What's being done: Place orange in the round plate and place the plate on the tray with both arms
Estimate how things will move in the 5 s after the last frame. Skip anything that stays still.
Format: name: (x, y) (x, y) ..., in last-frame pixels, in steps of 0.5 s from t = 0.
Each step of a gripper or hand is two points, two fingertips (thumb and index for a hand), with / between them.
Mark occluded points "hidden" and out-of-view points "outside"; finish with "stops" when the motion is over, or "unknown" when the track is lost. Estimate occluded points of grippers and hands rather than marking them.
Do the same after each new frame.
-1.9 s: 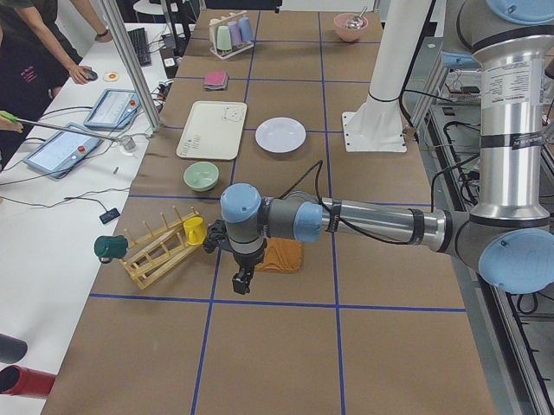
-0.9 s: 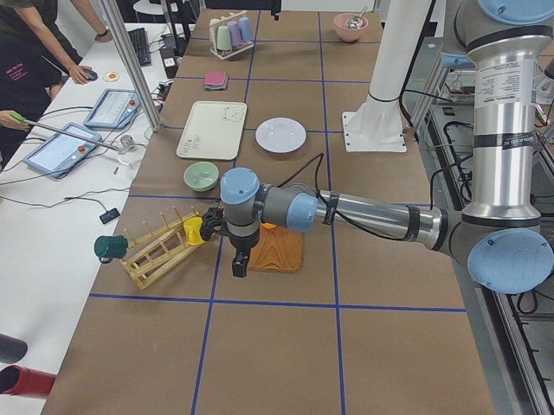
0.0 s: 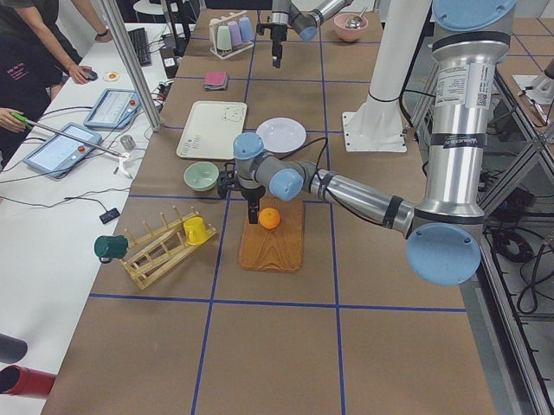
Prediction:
orange: (269, 218) (269, 218) (269, 218) (269, 218) (269, 218) (267, 209) (267, 194) (272, 163) (277, 132) (277, 135) (276, 137)
left gripper: (253, 224)/(255, 215) (258, 224)/(259, 215) (263, 225)/(264, 215) (265, 226)/(266, 214) (266, 228)/(267, 214) (264, 219)/(265, 206) (265, 204)/(266, 192) (271, 172)/(272, 161) (278, 140)/(278, 130) (276, 141)/(276, 131) (274, 142)/(274, 133)
right gripper: (276, 68)/(277, 64) (277, 71)/(277, 66) (278, 73)/(278, 69) (278, 73)/(278, 69) (279, 73)/(279, 69) (278, 78)/(278, 73) (278, 82)/(278, 78) (280, 88)/(280, 83) (282, 93)/(282, 88) (283, 98)/(283, 93) (283, 102)/(283, 97)
far-left hand: (22, 114)/(25, 125) (15, 111)/(16, 120) (9, 108)/(6, 114) (8, 106)/(3, 111) (9, 105)/(3, 109) outside outside outside (2, 104)/(2, 109) outside outside

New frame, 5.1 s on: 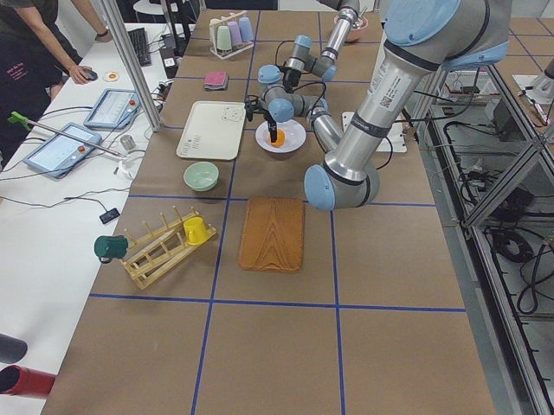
orange: (276, 137) (276, 137) (276, 137) (274, 137) (269, 135) (261, 133) (243, 129) (224, 125) (212, 123) stops
round white plate: (280, 135) (280, 135) (280, 135) (278, 135) (273, 133) (267, 130) (251, 127) (234, 125) (222, 123) stops
left gripper: (274, 143)/(274, 133) (271, 143)/(271, 133) (268, 144)/(269, 134) (264, 145)/(265, 136) (257, 150)/(258, 141) (250, 155)/(252, 146) (245, 162)/(247, 154) (239, 169)/(241, 161) (235, 174)/(237, 166) (230, 194)/(232, 186) (224, 214)/(228, 206)
right gripper: (283, 104)/(283, 99) (285, 114)/(285, 108) (285, 119)/(285, 115) (283, 119)/(283, 117) (278, 117)/(278, 115) (272, 116)/(272, 113) (258, 114)/(258, 112) (245, 113)/(244, 111) (235, 112)/(235, 110) (242, 92)/(242, 89) (249, 72)/(250, 67)

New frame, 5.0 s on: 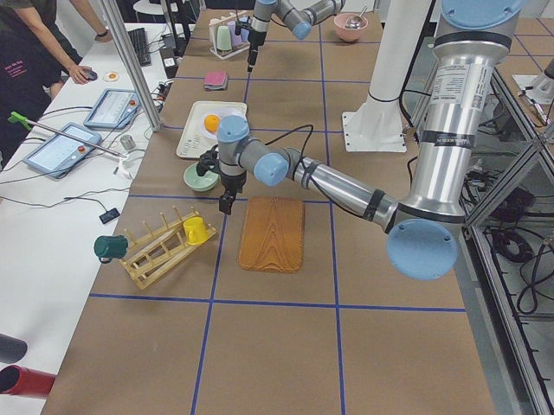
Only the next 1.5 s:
left gripper: (224, 214)/(228, 206) (222, 249)/(226, 241) (221, 285)/(224, 277) (221, 286)/(224, 278)
right gripper: (249, 72)/(250, 67) (257, 50)/(257, 46) (264, 29)/(264, 25) (264, 29)/(264, 25)

